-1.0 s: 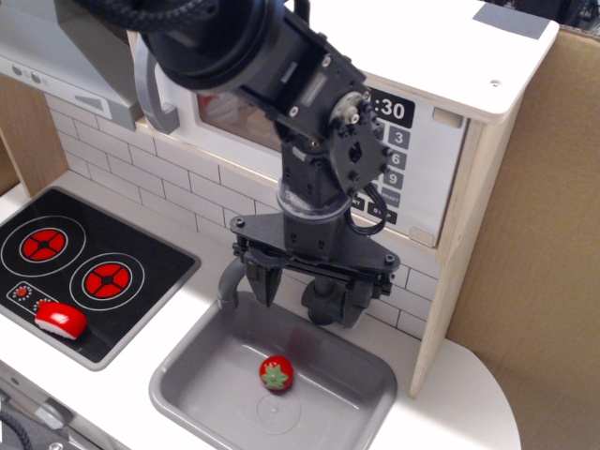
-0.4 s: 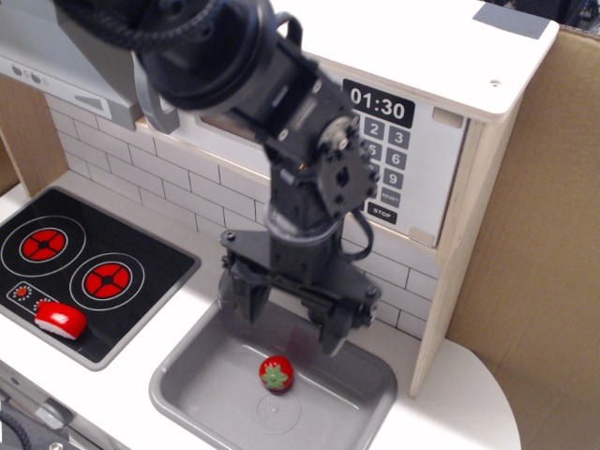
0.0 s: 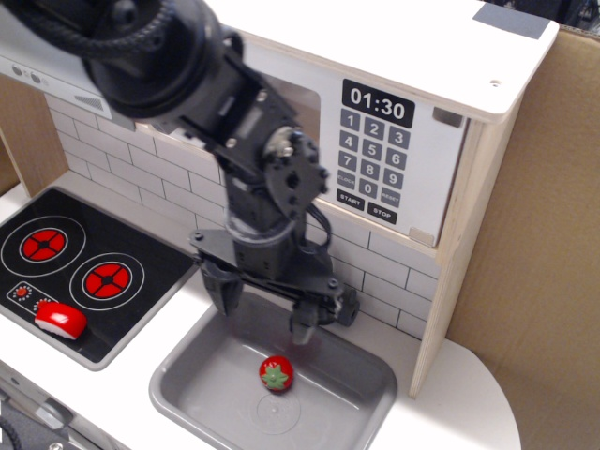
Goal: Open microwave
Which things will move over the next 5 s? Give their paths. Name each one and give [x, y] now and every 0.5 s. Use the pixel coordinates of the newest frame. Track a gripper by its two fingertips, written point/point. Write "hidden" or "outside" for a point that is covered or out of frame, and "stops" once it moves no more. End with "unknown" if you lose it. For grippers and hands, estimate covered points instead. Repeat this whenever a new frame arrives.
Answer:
white toy microwave door: [292, 128] [292, 128] [292, 128] [292, 128] [292, 128] [292, 128] [292, 128] [275, 139] [269, 143] stops
black robot gripper: [227, 314]/[300, 343] [163, 244]/[234, 261] [116, 149]/[180, 169] [111, 103]/[175, 119] [102, 91]/[168, 105] [119, 90]/[156, 100] [129, 91]/[149, 98] [90, 126]/[115, 137] [65, 115]/[119, 124] [106, 26]/[174, 23] [105, 50]/[170, 54]

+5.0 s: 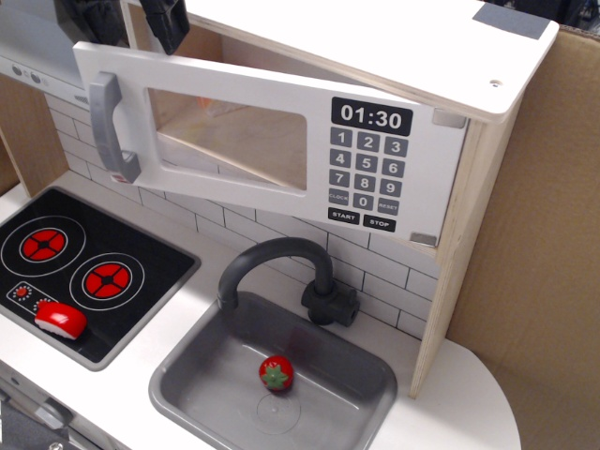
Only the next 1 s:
white toy microwave door: [268, 144] [266, 148] [249, 174]
black robot gripper: [105, 50]/[170, 54] [93, 53]/[159, 60] [92, 94]/[165, 101]

